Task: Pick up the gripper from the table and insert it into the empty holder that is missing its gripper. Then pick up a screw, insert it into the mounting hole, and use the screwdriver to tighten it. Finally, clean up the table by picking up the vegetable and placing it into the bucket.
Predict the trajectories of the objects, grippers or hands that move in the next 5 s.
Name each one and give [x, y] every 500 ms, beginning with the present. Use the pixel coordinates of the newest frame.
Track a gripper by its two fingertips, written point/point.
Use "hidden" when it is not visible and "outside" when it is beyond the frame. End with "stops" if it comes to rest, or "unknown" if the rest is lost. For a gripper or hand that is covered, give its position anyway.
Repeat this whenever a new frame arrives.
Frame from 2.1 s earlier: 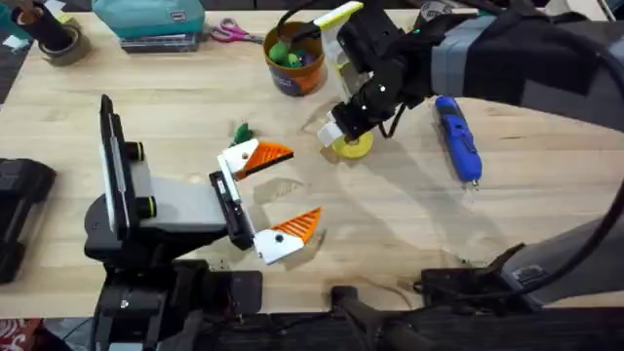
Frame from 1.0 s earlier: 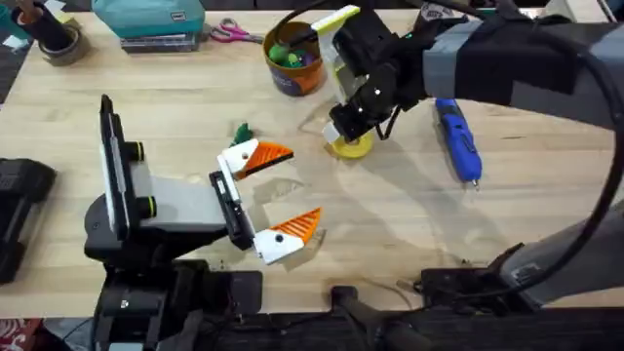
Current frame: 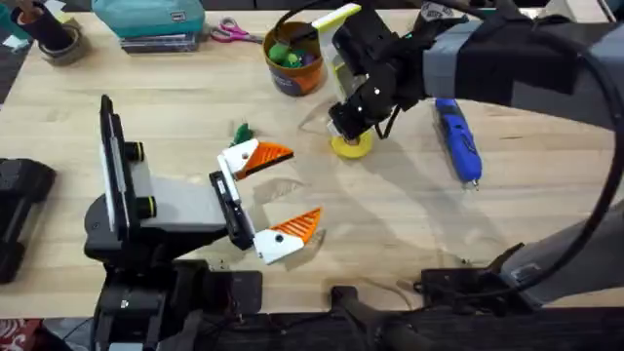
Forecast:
small black screw: hidden hidden [361, 72] [364, 49] hidden hidden [235, 140] [233, 144] [232, 145] stops
robot's right gripper: [339, 130]/[339, 130] [342, 114]/[342, 114] [358, 71]/[358, 71] [363, 35]/[363, 35] [288, 82]/[288, 82] [257, 114]/[257, 114] [245, 128]/[245, 128] [244, 136]/[244, 136] [244, 139]/[244, 139] [241, 143]/[241, 143] [241, 145]/[241, 145]

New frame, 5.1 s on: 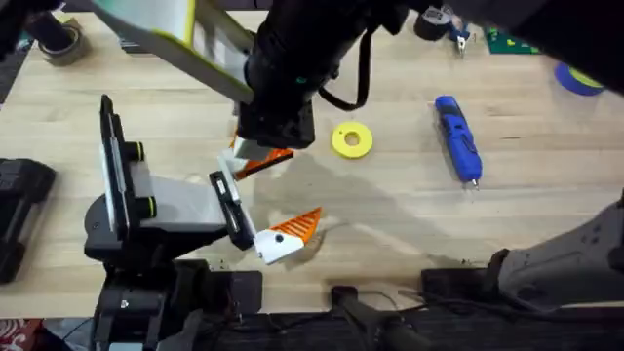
robot's right gripper: [241, 145]/[241, 145] [241, 154]/[241, 154] [240, 151]/[240, 151] [241, 150]/[241, 150] [241, 150]/[241, 150] [244, 154]/[244, 154] [243, 153]/[243, 153] [244, 154]/[244, 154] [246, 156]/[246, 156] [246, 159]/[246, 159] [246, 191]/[247, 132]

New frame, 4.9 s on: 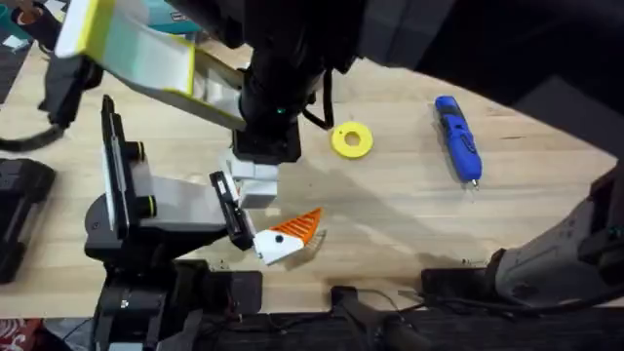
small black screw: hidden hidden hidden [246, 156] [246, 156] [246, 156] [246, 156] [252, 172] [257, 183] stops
robot's left gripper: [295, 158]/[320, 208] [296, 158]/[321, 209] [296, 158]/[321, 209] [296, 158]/[321, 209] [296, 158]/[321, 209] [296, 158]/[321, 209] [296, 158]/[321, 209] [308, 183]/[308, 183] stops
robot's right gripper: [246, 191]/[247, 133] [252, 174]/[255, 114] [277, 123]/[287, 54] [344, 102]/[365, 28] [378, 159]/[384, 95] [380, 165]/[377, 95] [380, 165]/[377, 95] [381, 167]/[377, 97] [387, 147]/[403, 90] [454, 104]/[515, 78] [473, 101]/[539, 88]

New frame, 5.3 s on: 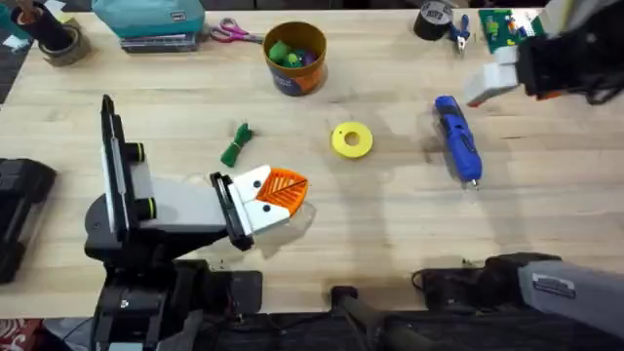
blue electric screwdriver: [458, 139] [458, 139] [458, 139] [458, 137] [456, 133] [455, 128] hidden hidden hidden [233, 8] [221, 21]
robot's right gripper: [472, 102]/[534, 96] [443, 114]/[492, 108] [429, 135]/[470, 130] [428, 135]/[468, 131] [448, 131]/[448, 131] [448, 128]/[448, 128] outside outside outside outside outside

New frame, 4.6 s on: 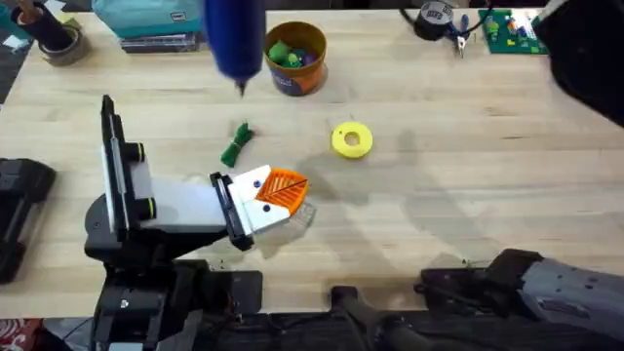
blue electric screwdriver: [233, 8] [217, 24] [221, 36] [227, 55] [216, 60] [209, 66] [213, 75] [215, 82] [216, 86] stops
robot's right gripper: outside outside outside [167, 11]/[167, 11] [163, 53]/[163, 53] [167, 62]/[167, 62] [183, 86]/[183, 86] [186, 94]/[186, 94] [189, 98]/[189, 98] stops

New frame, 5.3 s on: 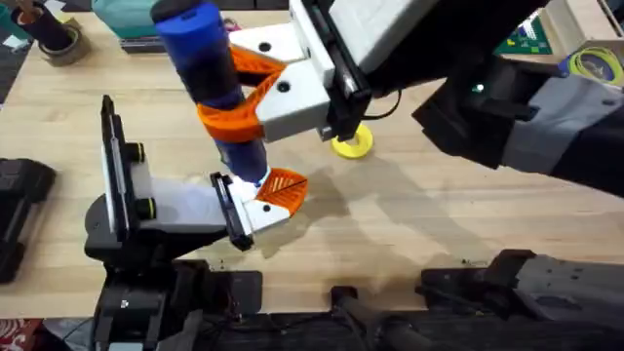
blue electric screwdriver: [215, 90] [212, 96] [214, 96] [215, 98] [215, 98] [215, 97] [213, 95] [216, 86] [253, 44] [366, 15] [444, 30]
robot's right gripper: [189, 103]/[189, 103] [187, 111]/[187, 111] [189, 111]/[189, 111] [190, 112]/[190, 112] [190, 113]/[190, 113] [191, 114]/[191, 114] [192, 116]/[192, 116] [183, 99]/[183, 99] [200, 16]/[200, 16] outside [433, 52]/[433, 52]

